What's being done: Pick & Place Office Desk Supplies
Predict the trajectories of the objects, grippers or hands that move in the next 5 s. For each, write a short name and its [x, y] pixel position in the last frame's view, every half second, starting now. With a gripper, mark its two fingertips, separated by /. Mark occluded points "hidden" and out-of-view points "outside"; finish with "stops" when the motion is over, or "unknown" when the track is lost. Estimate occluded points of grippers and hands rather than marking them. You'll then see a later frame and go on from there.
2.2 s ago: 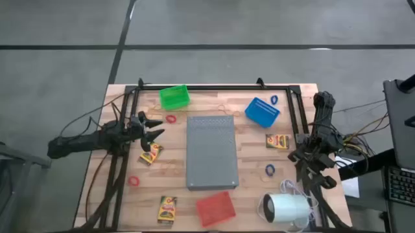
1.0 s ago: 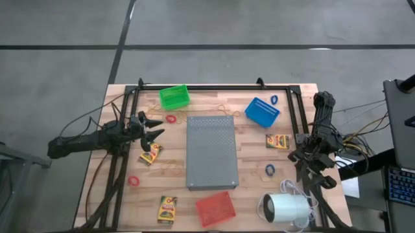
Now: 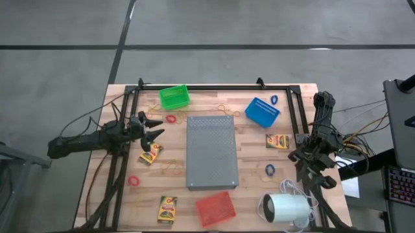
robot's right gripper: [307, 190]/[298, 183] [309, 191]/[300, 184] [318, 180]/[309, 173] [293, 154]/[288, 145] [293, 122]/[293, 113] [300, 107]/[301, 98] [301, 112]/[302, 102] [287, 111]/[291, 101] [276, 78]/[285, 73] [261, 83]/[267, 76] [249, 90]/[252, 84]

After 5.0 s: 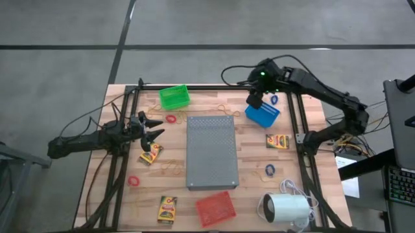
robot's right gripper: [249, 90]/[252, 84] [242, 99]/[244, 92] [236, 105]/[237, 99] [235, 107]/[236, 101] [234, 109]/[235, 103] [234, 110]/[235, 105] [235, 112]/[235, 106] [235, 114]/[236, 108] [235, 112]/[235, 110] [235, 111]/[235, 111] [234, 105]/[234, 105]

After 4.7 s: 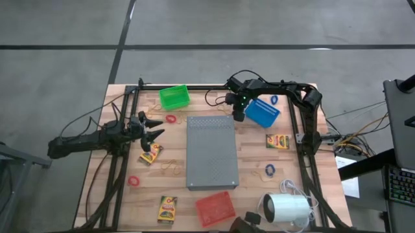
tan rubber band: [228, 111] [226, 109] [238, 101] [252, 99] [267, 102] [263, 109] [261, 115] stops
robot's right gripper: [235, 110]/[235, 110] [234, 101]/[234, 101] [241, 88]/[241, 88] [263, 93]/[263, 93] [272, 102]/[272, 102] [267, 110]/[267, 110] [264, 115]/[264, 115] [264, 117]/[264, 117] [263, 117]/[263, 117] [261, 118]/[263, 117] [259, 118]/[262, 114]

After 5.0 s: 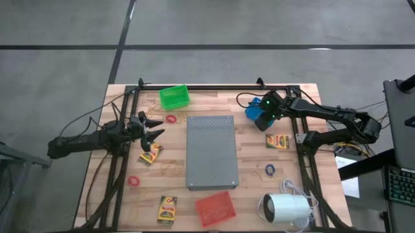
robot's right gripper: [259, 118]/[262, 114] [256, 116]/[259, 112] [253, 121]/[255, 116] [254, 139]/[255, 133] [258, 155]/[259, 150] [261, 170]/[261, 164] [262, 176]/[262, 170] [263, 175]/[263, 170] [262, 174]/[262, 169] [262, 171]/[262, 169] [262, 170]/[262, 170]

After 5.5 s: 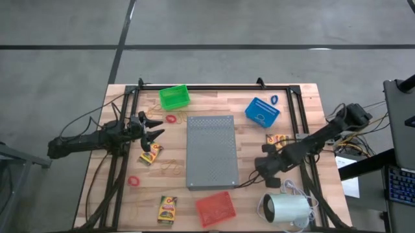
robot's right gripper: [262, 169]/[262, 169] [263, 151]/[263, 151] [264, 125]/[264, 125] [270, 103]/[270, 103] [270, 105]/[270, 105] [265, 112]/[265, 112] [260, 114]/[260, 114] [259, 117]/[259, 117] [258, 115]/[258, 115] [257, 116]/[261, 112] [257, 115]/[260, 112]

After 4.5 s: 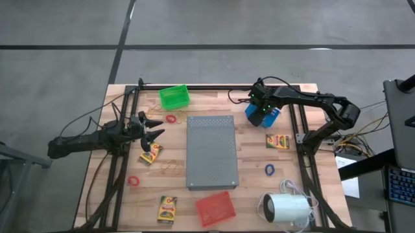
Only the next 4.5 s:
robot's right gripper: [257, 116]/[261, 112] [257, 115]/[260, 112] [256, 113]/[260, 109] [255, 112]/[259, 108] [248, 116]/[251, 110] [241, 123]/[243, 115] [247, 131]/[249, 124] [253, 139]/[254, 131] [250, 137]/[250, 128] [255, 134]/[256, 126]

